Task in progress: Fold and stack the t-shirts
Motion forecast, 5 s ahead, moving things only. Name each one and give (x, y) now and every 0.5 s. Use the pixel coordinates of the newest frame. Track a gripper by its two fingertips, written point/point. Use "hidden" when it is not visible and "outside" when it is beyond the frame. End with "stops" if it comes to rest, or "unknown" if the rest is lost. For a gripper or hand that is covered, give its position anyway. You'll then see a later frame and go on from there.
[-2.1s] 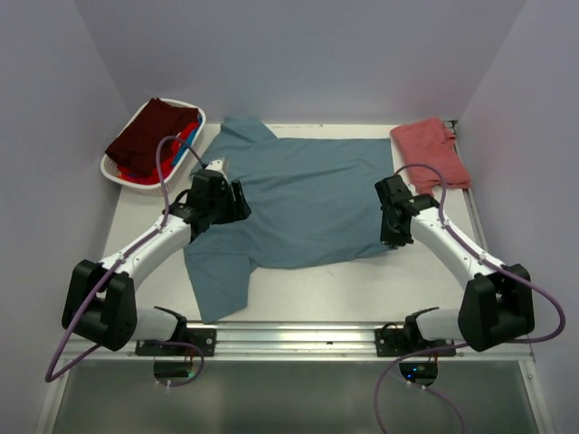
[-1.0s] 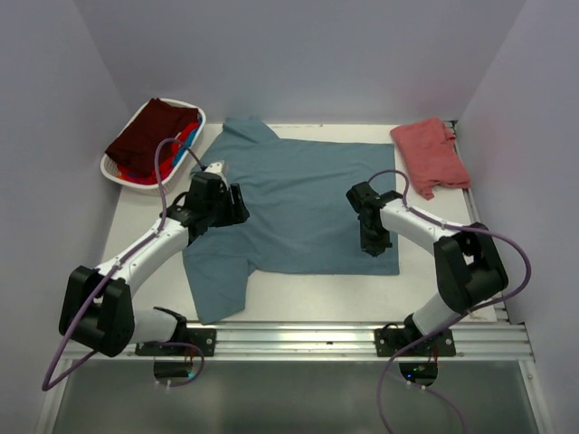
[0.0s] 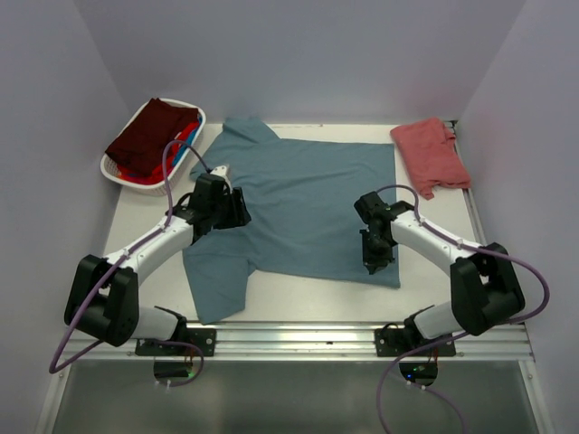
blue-grey t-shirt: (289, 214) (289, 214) (290, 213) (292, 202) (293, 193) (293, 193) (293, 193) (293, 193) (293, 193) (293, 193) (299, 188)
robot's left gripper: (234, 220)/(250, 218) (229, 220)/(249, 218) (223, 230)/(237, 227) (231, 213)/(244, 210) (230, 201)/(246, 197) (215, 256)/(232, 250) (211, 282)/(227, 273) (215, 290)/(227, 283) (210, 289)/(224, 281) (223, 283)/(223, 283) (236, 232)/(236, 232)
robot's right gripper: (371, 273)/(371, 273) (378, 270)/(378, 270) (381, 225)/(381, 225) (384, 207)/(384, 207) (381, 196)/(383, 196) (366, 196)/(375, 198) (362, 212)/(371, 213) (363, 214)/(371, 215) (360, 218)/(367, 219) (362, 220)/(366, 221) (389, 231)/(408, 242)

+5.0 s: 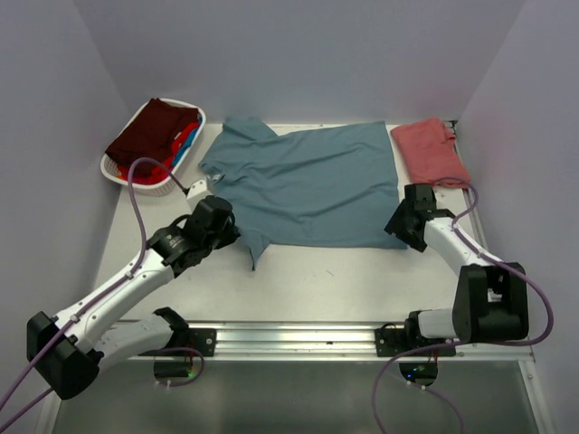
blue-grey t-shirt: (299, 188) (300, 188) (301, 187) (301, 187) (301, 186) (302, 194) (303, 200) (304, 200) (304, 197) (305, 190) (305, 185)
robot's left gripper: (235, 229)/(235, 229) (235, 213)/(235, 213) (233, 210)/(233, 210) (232, 210)/(232, 210) (226, 209)/(226, 209) (218, 233)/(218, 233) (216, 244)/(216, 244) (220, 247)/(220, 247) (230, 208)/(230, 208) (223, 199)/(223, 199) (228, 181)/(228, 181)
robot's right gripper: (390, 232)/(410, 244) (401, 234)/(418, 248) (396, 245)/(409, 255) (401, 244)/(408, 250) (402, 242)/(402, 242) (412, 238)/(412, 238) (423, 241)/(424, 241) (418, 230)/(418, 230) (409, 210)/(409, 210) (410, 204)/(410, 204) (415, 195)/(415, 195)

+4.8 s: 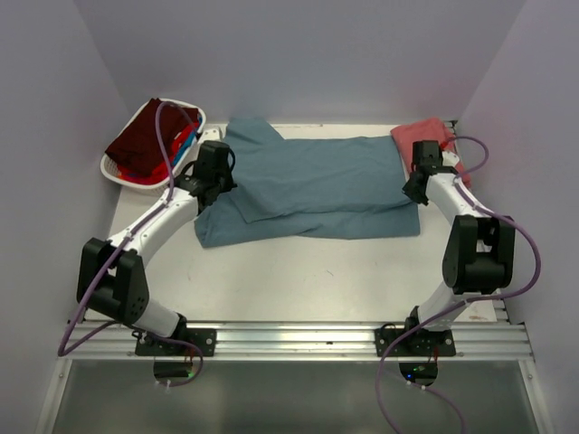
robot's left gripper: (226, 180)/(226, 180) (230, 177)/(230, 177) (217, 201)/(217, 201) (212, 229)/(212, 229) (205, 223)/(205, 223) (211, 215)/(211, 215) (214, 192)/(214, 192) (213, 190)/(213, 190) (198, 190)/(224, 185) (212, 203)/(235, 198) (236, 226)/(236, 226)
robot's right gripper: (415, 198)/(415, 198) (413, 197)/(413, 197) (418, 203)/(418, 204) (423, 219)/(423, 220) (424, 223)/(425, 223) (418, 209)/(418, 209) (413, 199)/(413, 199) (411, 197)/(411, 197) (402, 194)/(414, 203) (391, 199)/(391, 199) (387, 221)/(387, 221)

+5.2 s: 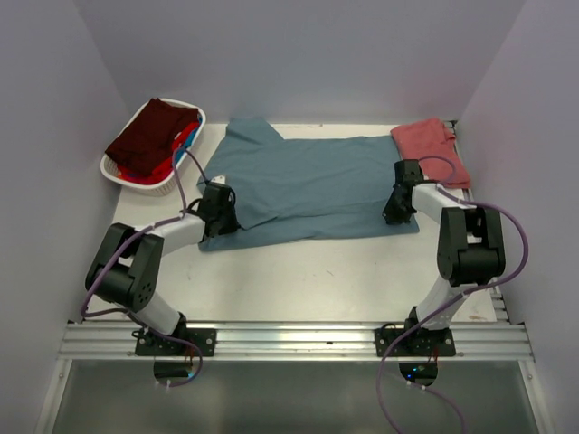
blue-grey t-shirt: (304, 187) (307, 198) (298, 213) (298, 213) (298, 213) (298, 213) (298, 213) (301, 212) stops
robot's left gripper: (236, 226)/(236, 226) (233, 242)/(234, 241) (220, 252)/(226, 250) (204, 214)/(228, 206) (169, 186)/(199, 175) (157, 184)/(188, 173) (152, 181)/(184, 170) (154, 180)/(186, 168) (153, 182)/(185, 171) (151, 184)/(183, 173) (151, 189)/(183, 177)
robot's right gripper: (390, 223)/(390, 223) (405, 240)/(405, 240) (385, 231)/(391, 232) (284, 239)/(294, 234) (237, 256)/(245, 247) (230, 265)/(237, 258) (232, 262)/(236, 257) (240, 261)/(245, 254) (244, 252)/(250, 244) (247, 258)/(252, 251) (249, 259)/(249, 259)

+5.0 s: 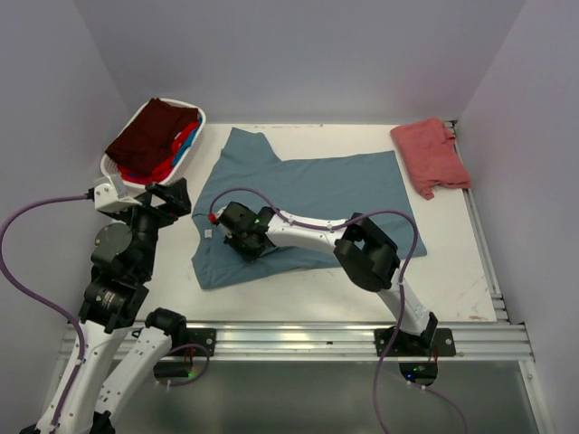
robot's left gripper: (151, 190)/(183, 178) (151, 191)/(183, 179) (151, 192)/(183, 180) (150, 192)/(182, 180) (150, 192)/(182, 180) (152, 192)/(184, 180) (192, 207)/(217, 202) (241, 242)/(241, 242) (241, 263)/(241, 263) (217, 250)/(220, 249) (237, 264)/(237, 264)
robot's right gripper: (249, 259)/(249, 259) (247, 254)/(247, 253) (247, 253)/(248, 252) (249, 257)/(250, 255) (266, 227)/(266, 227) (268, 207)/(268, 207) (267, 216)/(285, 208) (301, 170)/(317, 166) (323, 183)/(337, 181) (344, 180)/(358, 179) (348, 181)/(359, 181)

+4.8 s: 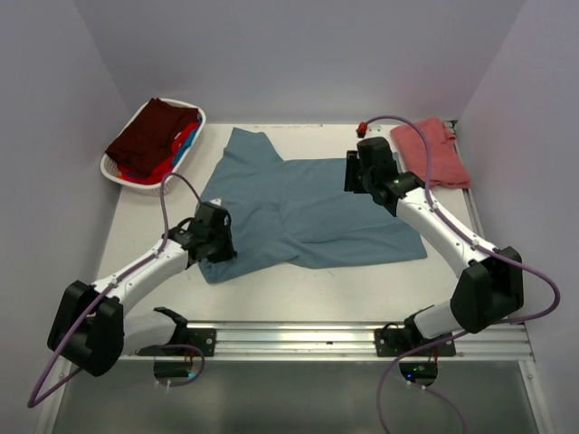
blue-grey t-shirt: (306, 211) (302, 210) (298, 212) (294, 214) (292, 214) (292, 215) (292, 217) (296, 229) (298, 236) stops
robot's left gripper: (235, 256)/(235, 256) (223, 268)/(223, 268) (197, 270)/(197, 270) (216, 199)/(225, 196) (242, 158)/(244, 157) (238, 189)/(238, 189) (236, 199)/(236, 199) (238, 219)/(238, 219) (234, 206)/(234, 206) (227, 175)/(238, 173) (219, 139)/(233, 136)
robot's right gripper: (347, 180)/(359, 180) (349, 181)/(358, 181) (351, 182)/(360, 183) (354, 190)/(375, 193) (348, 163)/(352, 163) (350, 194)/(350, 194) (352, 196)/(352, 196) (357, 211)/(357, 211) (357, 203)/(357, 203) (346, 188)/(356, 191) (345, 171)/(359, 173)

